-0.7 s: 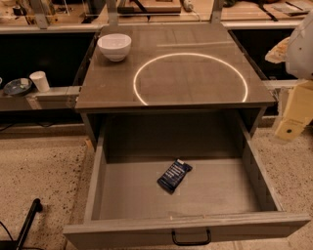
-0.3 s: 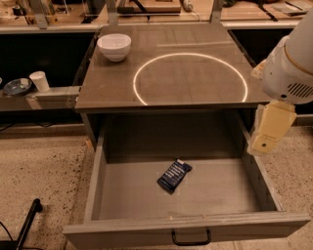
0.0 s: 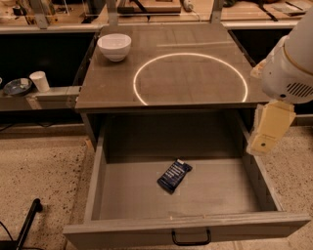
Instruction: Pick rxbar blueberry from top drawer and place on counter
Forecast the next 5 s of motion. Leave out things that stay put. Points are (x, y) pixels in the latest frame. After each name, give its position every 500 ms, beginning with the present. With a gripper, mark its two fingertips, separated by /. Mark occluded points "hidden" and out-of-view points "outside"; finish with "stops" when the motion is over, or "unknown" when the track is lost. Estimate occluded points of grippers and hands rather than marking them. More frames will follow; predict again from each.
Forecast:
robot gripper with yellow fingers: (252, 153)/(251, 74) (231, 156)/(242, 85) (210, 161)/(229, 97) (192, 168)/(217, 108) (185, 176)/(209, 117) (174, 191)/(196, 135) (169, 196)/(189, 144) (166, 196)/(186, 149) (164, 195)/(183, 152) (164, 193)/(181, 155) (165, 187)/(178, 160)

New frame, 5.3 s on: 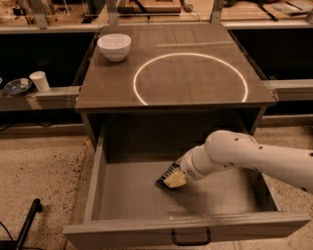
dark blue rxbar blueberry bar: (173, 175) (173, 175) (167, 186) (178, 162) (186, 140) (190, 120) (189, 100) (189, 80) (185, 73) (185, 74) (187, 82)
robot gripper with yellow fingers: (166, 184)/(175, 163) (166, 183)/(175, 163) (171, 173)/(170, 167) (179, 149)/(179, 144) (187, 127)/(187, 123) (191, 107)/(191, 102) (190, 86)/(190, 82) (190, 66)/(189, 61) (185, 60)/(184, 56) (186, 60)/(185, 56) (181, 67)/(188, 49)

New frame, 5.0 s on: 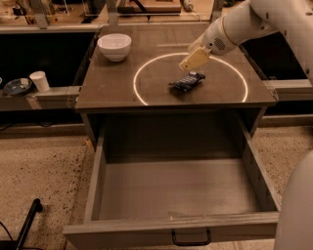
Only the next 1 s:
robot gripper with yellow fingers: (181, 67)/(188, 49) (185, 75)/(202, 35) (202, 81)/(218, 25)

